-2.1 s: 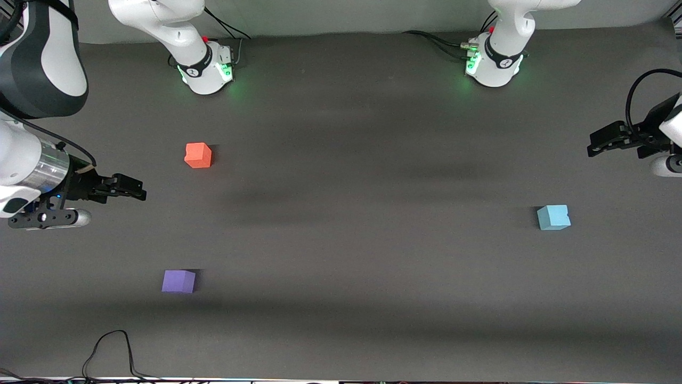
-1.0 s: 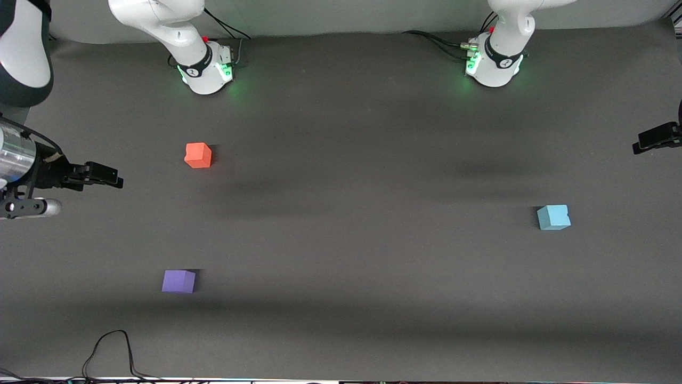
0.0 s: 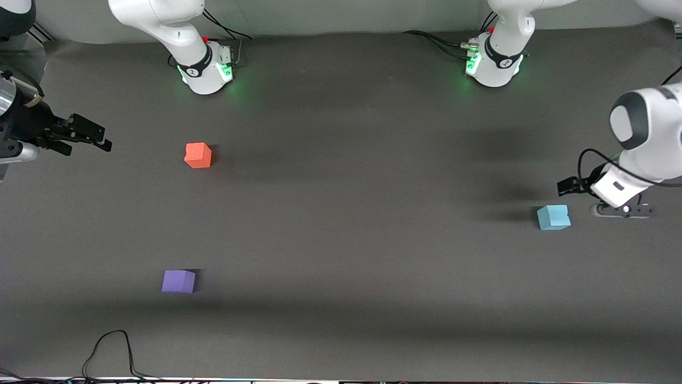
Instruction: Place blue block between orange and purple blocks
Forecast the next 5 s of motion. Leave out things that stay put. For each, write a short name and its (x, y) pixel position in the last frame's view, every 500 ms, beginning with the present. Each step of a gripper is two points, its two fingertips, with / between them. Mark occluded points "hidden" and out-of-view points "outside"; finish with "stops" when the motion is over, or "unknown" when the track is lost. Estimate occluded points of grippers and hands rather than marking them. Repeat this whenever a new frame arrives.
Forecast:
light blue block: (554, 218) (554, 218) (554, 218) (555, 219) (563, 220) (530, 216) (432, 205) (338, 195) (331, 194) hidden (331, 194)
robot's left gripper: (561, 193)/(595, 194) (543, 201)/(573, 202) (539, 207)/(568, 208) (542, 208)/(559, 208) (550, 210)/(566, 210) (529, 206)/(547, 206) (390, 195)/(407, 193) (329, 184)/(344, 184) (321, 185)/(340, 184) (330, 192)/(362, 190) (458, 176)/(497, 175)
robot's right gripper: (73, 152)/(110, 148) (72, 156)/(109, 152) (73, 156)/(110, 152) (80, 158)/(120, 151) (87, 170)/(126, 164) (100, 188)/(138, 182) (94, 188)/(132, 183) (92, 188)/(130, 183) (94, 186)/(131, 181) stops

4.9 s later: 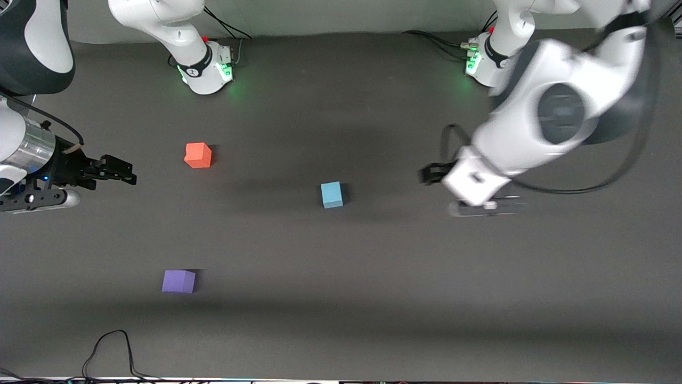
light blue block: (331, 194) (331, 194) (331, 194) (331, 194) (331, 194) (331, 194) (331, 194) (331, 195) (304, 198) (235, 185) (178, 193)
robot's left gripper: (432, 181)/(470, 178) (549, 159)/(592, 160) (593, 151)/(640, 151) (597, 149)/(646, 150) (594, 149)/(642, 150) (593, 148)/(641, 150) (592, 148)/(640, 150) (590, 148)/(638, 151) stops
robot's right gripper: (97, 186)/(134, 181) (131, 180)/(167, 174) (247, 141)/(284, 138) (298, 157)/(333, 154) (314, 188)/(344, 185) (314, 190)/(342, 188) (315, 193)/(342, 190) (322, 197)/(338, 196) (295, 198)/(312, 197) (220, 183)/(241, 182) (130, 191)/(150, 187)

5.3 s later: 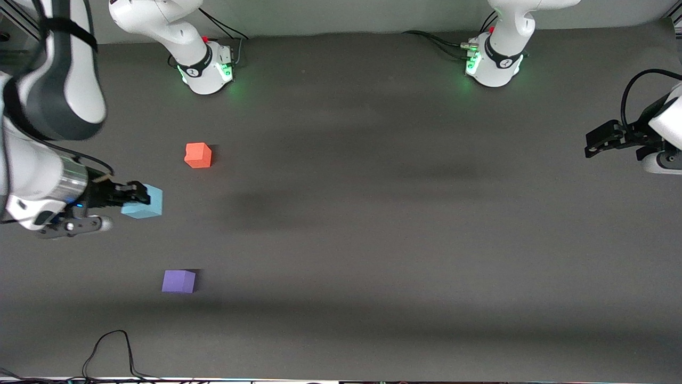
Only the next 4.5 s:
light blue block: (142, 201) (172, 216) (190, 221) (199, 223) stops
robot's right gripper: (131, 204)/(149, 201) (164, 217)/(179, 215) (186, 224)/(200, 223) (190, 225)/(203, 223) (184, 225)/(203, 223) (173, 224)/(199, 219) (146, 206)/(179, 198) (109, 194)/(147, 183) (110, 194)/(147, 183) (101, 182)/(138, 172)

